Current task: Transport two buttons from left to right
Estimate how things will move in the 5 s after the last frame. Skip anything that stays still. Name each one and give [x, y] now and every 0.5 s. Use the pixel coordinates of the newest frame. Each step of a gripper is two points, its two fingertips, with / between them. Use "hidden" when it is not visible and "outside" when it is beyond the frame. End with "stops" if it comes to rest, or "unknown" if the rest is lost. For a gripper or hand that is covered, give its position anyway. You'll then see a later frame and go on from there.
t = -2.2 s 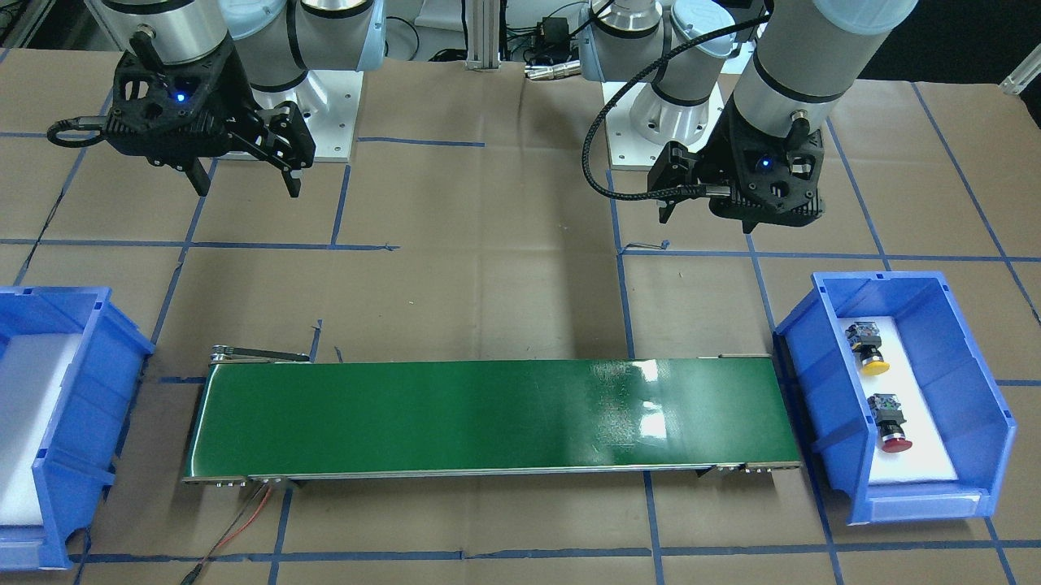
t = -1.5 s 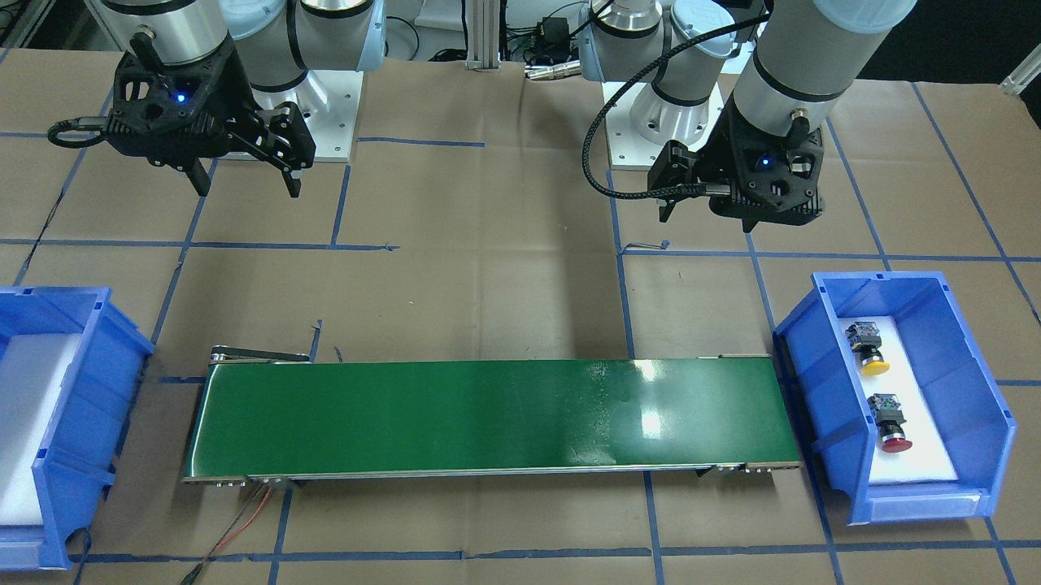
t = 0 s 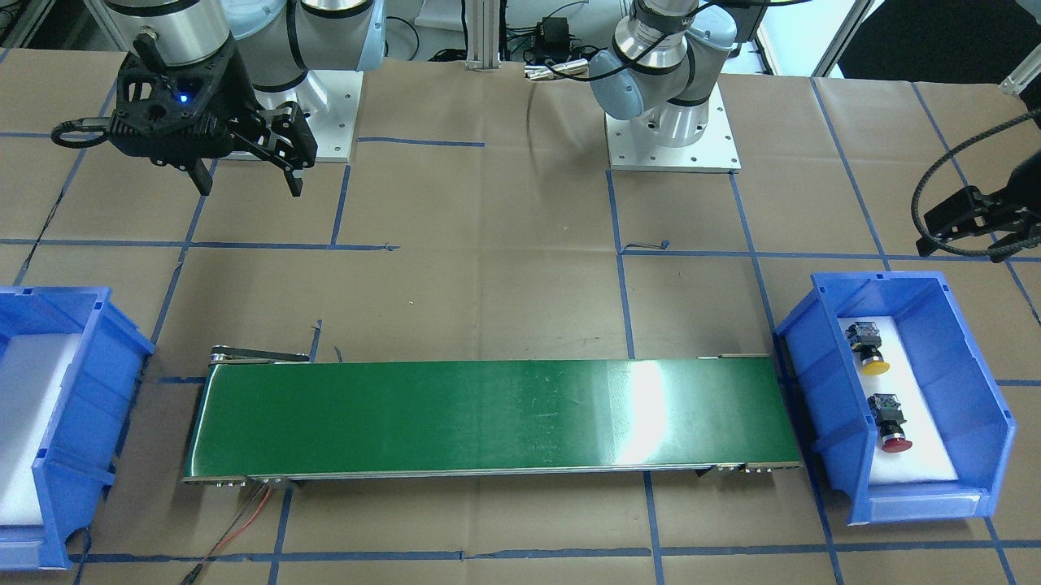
yellow push button: [867, 346] [867, 346] [867, 346] [867, 346] [867, 346] [869, 346] [877, 346] [884, 346] [922, 330] [921, 342] [875, 371]
robot's left gripper: [986, 258]/[920, 253] [977, 290]/[915, 286] [934, 320]/[876, 318] [908, 333]/[853, 332] [891, 344]/[837, 343] [890, 346]/[837, 345] [880, 349]/[840, 348] [883, 350]/[858, 349] [928, 328]/[901, 328] [953, 336]/[923, 335] [881, 371]/[848, 369]

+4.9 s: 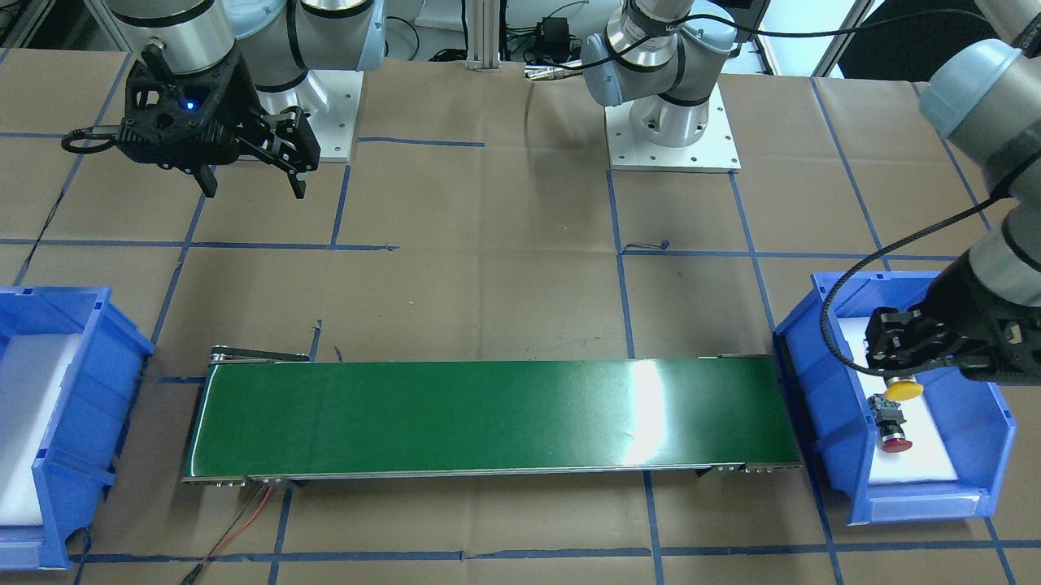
yellow push button: [896, 367] [799, 382] [705, 397] [694, 399] [682, 402] [668, 403] [652, 403] [636, 403] [621, 403] [606, 404] [591, 405]
robot's left gripper: [905, 366]/[873, 364] [785, 386]/[753, 384] [719, 391]/[689, 389] [704, 396]/[676, 394] [710, 400]/[671, 397] [747, 384]/[679, 380] [775, 320]/[701, 314] [853, 320]/[779, 316] [965, 323]/[895, 314] [973, 359]/[908, 352] [950, 391]/[888, 386]

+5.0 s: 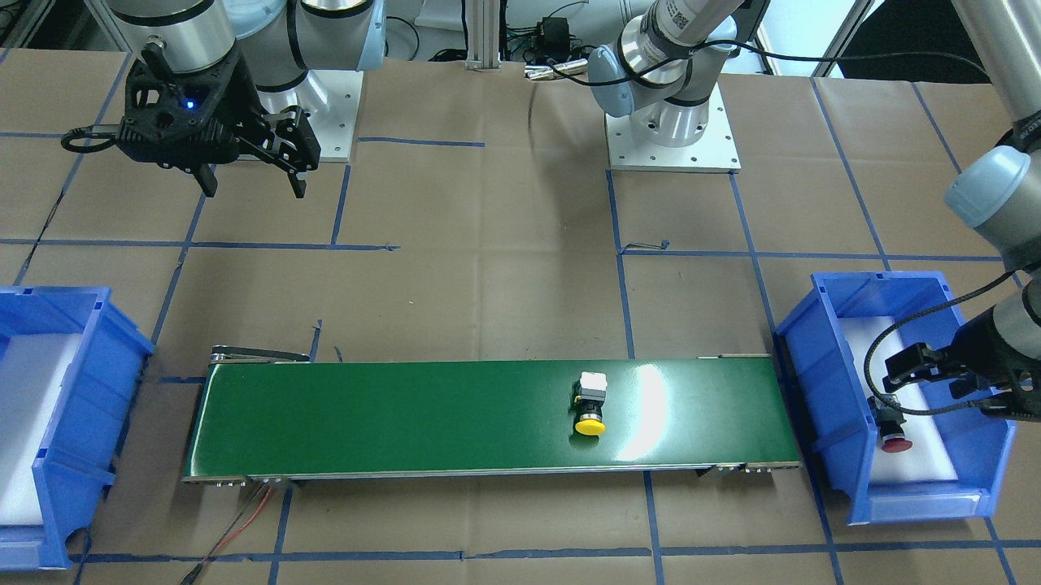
yellow push button: [590, 405] [574, 405] [557, 405] [540, 405] [525, 405] [510, 406] [492, 406] [477, 406] [462, 406] [446, 406] [431, 406]
red push button: [890, 422] [893, 422] [896, 421] [905, 414] [939, 378] [973, 342] [901, 355] [833, 361] [767, 365] [744, 385] [729, 402]
robot's left gripper: [949, 393]/[887, 388] [928, 419]/[869, 413] [920, 424]/[867, 418] [912, 428]/[885, 425] [955, 399]/[925, 396] [981, 340]/[949, 338] [911, 355]/[878, 353] [847, 360]/[813, 358] [778, 362]/[746, 359] [753, 381]/[723, 378] [741, 402]/[712, 400]

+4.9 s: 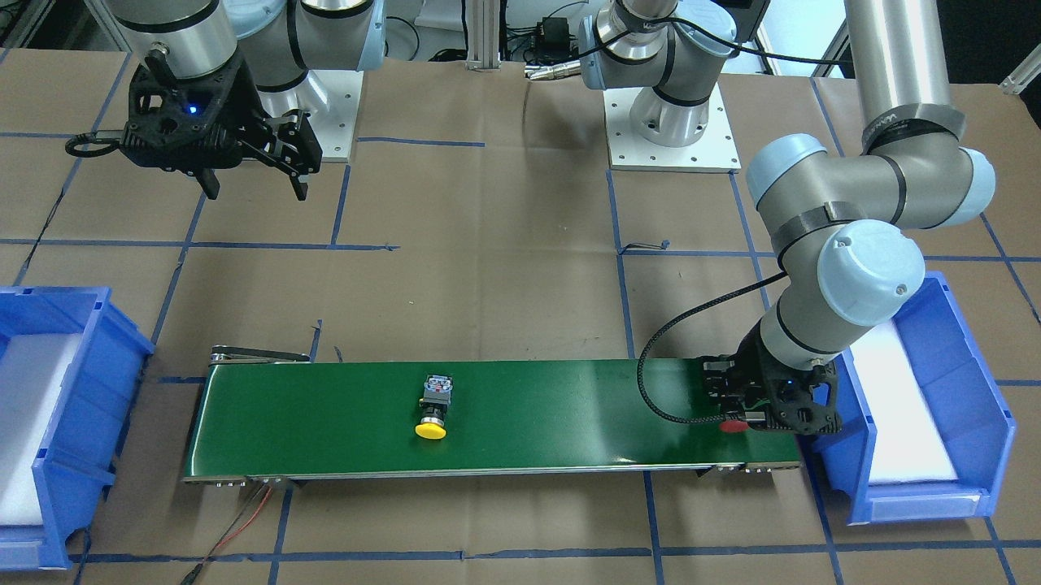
yellow push button: [434, 406] [419, 407] [403, 408] [387, 408] [371, 408] [355, 409] [340, 409] [327, 409] [298, 406] [272, 403] hidden
red push button: [730, 401] [725, 403] [718, 405] [706, 406] [690, 406] [675, 407] [660, 408] [649, 408] [635, 408] [621, 408] [607, 409]
robot's left gripper: [743, 400]/[714, 398] [737, 402]/[709, 401] [736, 403]/[706, 402] [765, 402]/[700, 400] [779, 344]/[709, 340] [769, 243]/[696, 238] [763, 215]/[689, 210] [751, 221]/[677, 217] stops
robot's right gripper: [300, 196]/[220, 194] [300, 198]/[219, 196] [299, 270]/[218, 268] [298, 338]/[218, 336] [303, 378]/[225, 373] [317, 395]/[245, 387] [349, 405]/[283, 397] [358, 410]/[294, 402] [350, 409]/[303, 404] [276, 398]/[246, 395] [98, 334]/[59, 331]

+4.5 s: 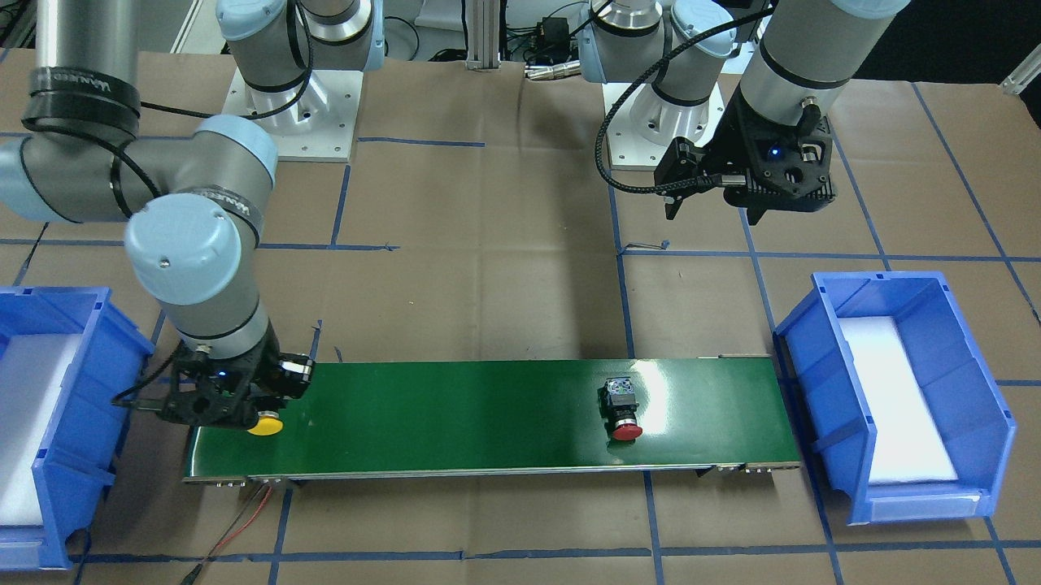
yellow push button: [272, 403] hidden hidden hidden hidden [50, 367] stops
red push button: [621, 408] [608, 409] [594, 409] [580, 409] [566, 409] [552, 409] [536, 411] [519, 411] [503, 411] [487, 411] [470, 412]
robot's right gripper: [283, 400]/[253, 397] [109, 336]/[71, 333] outside [8, 384]/outside [46, 375]/[17, 374] [64, 369]/[37, 367] [62, 376]/[17, 372] [28, 374]/outside outside outside [97, 302]/[5, 299]

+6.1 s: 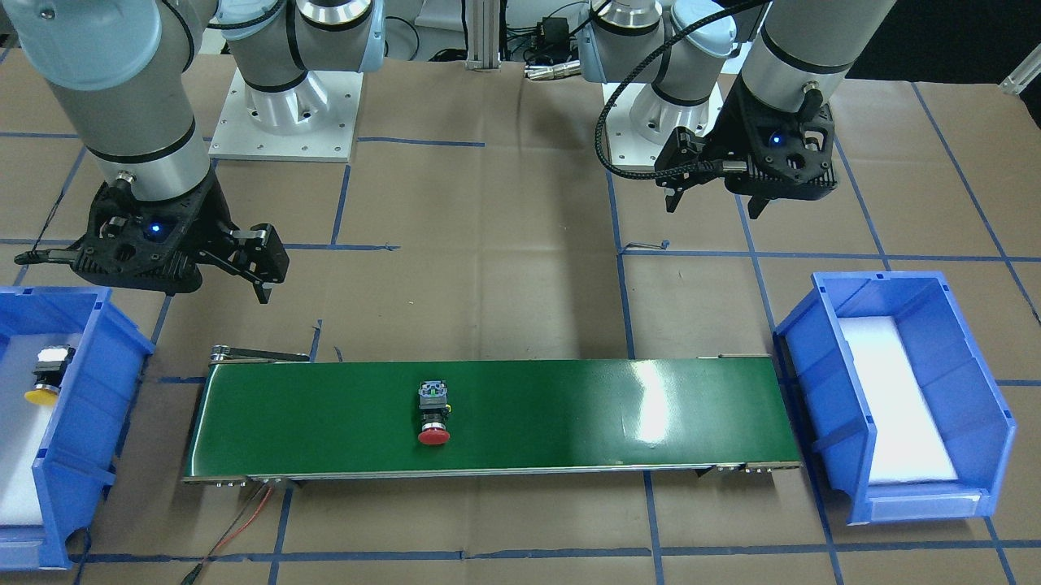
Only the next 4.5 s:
red push button: [433, 413] [416, 413] [400, 413] [384, 413] [366, 414] [349, 414] [333, 415] [317, 416] [207, 400] [133, 390]
robot's right gripper: [262, 296]/[178, 288] [268, 306]/[185, 299] [296, 333]/[219, 328] [323, 365]/[251, 363] [353, 386]/[284, 387] [362, 404]/[296, 404] [364, 408]/[300, 408] [342, 410]/[289, 409] [272, 407]/[239, 407] [100, 374]/[58, 375]

